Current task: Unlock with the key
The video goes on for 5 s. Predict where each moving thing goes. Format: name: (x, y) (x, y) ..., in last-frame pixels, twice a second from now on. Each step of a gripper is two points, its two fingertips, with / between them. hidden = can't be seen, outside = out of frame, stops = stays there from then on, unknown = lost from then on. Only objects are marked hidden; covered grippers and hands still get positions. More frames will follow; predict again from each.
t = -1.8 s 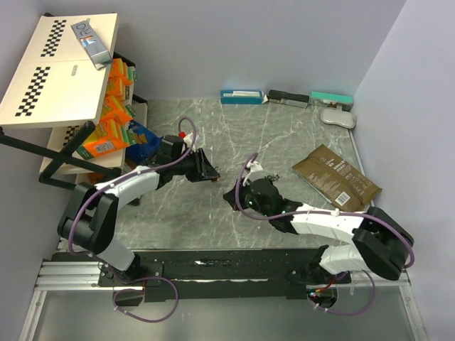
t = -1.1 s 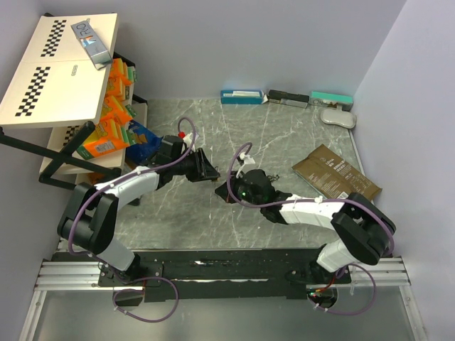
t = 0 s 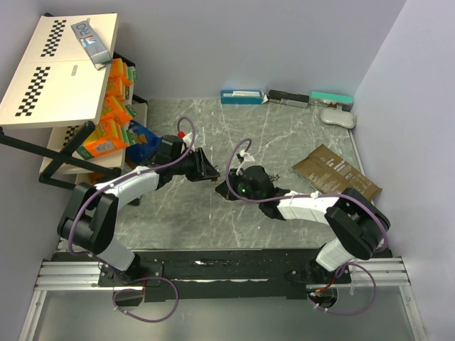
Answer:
small brass padlock: (215, 176) (215, 174) (214, 170) (213, 168) (214, 167) (215, 165) (217, 164) (218, 162) (220, 160) (223, 158) (227, 158)
robot's left gripper: (213, 177)/(219, 175) (213, 175)/(219, 173) (212, 170)/(218, 168) (212, 169)/(217, 167) (212, 167)/(218, 165) (213, 167)/(220, 165) (214, 164)/(220, 163) (216, 163)/(222, 162) (218, 162)/(224, 161) (221, 160)/(227, 158) (225, 161)/(231, 160)
robot's right gripper: (217, 188)/(217, 188) (217, 186)/(217, 186) (216, 180)/(216, 180) (216, 178)/(216, 178) (216, 175)/(216, 175) (217, 175)/(217, 175) (218, 172)/(218, 172) (221, 168)/(221, 168) (222, 167)/(222, 167) (225, 163)/(225, 163) (228, 165)/(228, 165)

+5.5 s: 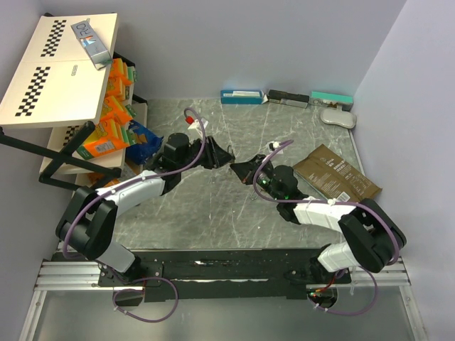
small brass padlock: (230, 158) (233, 159) (235, 161) (235, 166) (233, 184) (230, 204) (229, 214) (228, 213) (228, 212) (228, 203) (226, 204)
small silver key: (230, 166) (233, 168) (235, 169) (235, 174) (233, 192) (227, 211) (224, 223) (224, 223) (225, 221) (225, 210) (222, 210)
robot's left gripper: (230, 158)/(235, 159) (233, 159)/(238, 160) (235, 160)/(240, 162) (234, 164)/(239, 166) (231, 184)/(236, 185) (231, 204)/(232, 207) (230, 213)/(229, 217) (230, 214)/(228, 217) (229, 213)/(228, 217) (226, 196)/(231, 200) (221, 194)/(228, 198)
robot's right gripper: (232, 163)/(232, 163) (235, 164)/(235, 164) (238, 165)/(238, 165) (237, 170)/(238, 170) (244, 171)/(255, 167) (242, 188)/(246, 174) (233, 210)/(233, 193) (231, 208)/(230, 202) (231, 205)/(231, 205) (236, 191)/(236, 191) (234, 190)/(243, 185)

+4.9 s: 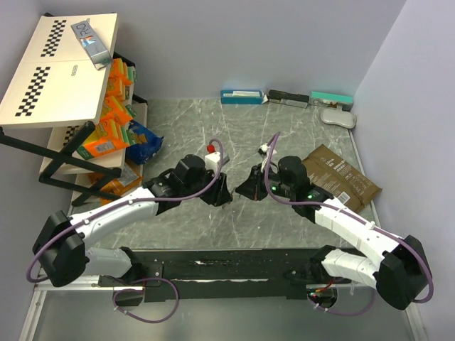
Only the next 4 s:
small brass padlock: (227, 201) (224, 209) (227, 202) (230, 195) (232, 188) stops
small silver key: (223, 207) (219, 217) (223, 210) (226, 203) (230, 196) stops
robot's left gripper: (224, 194)/(231, 198) (218, 205)/(226, 209) (216, 222)/(223, 225) (230, 202)/(237, 204) (228, 186)/(235, 188) (220, 183)/(241, 189) (192, 161)/(215, 163) (166, 141)/(190, 148) (163, 149)/(188, 155)
robot's right gripper: (236, 189)/(238, 189) (239, 186)/(252, 181) (247, 187)/(261, 183) (253, 188)/(266, 184) (255, 192)/(270, 189) (258, 196)/(273, 194) (272, 190)/(287, 192) (287, 181)/(306, 182) (291, 181)/(310, 182)

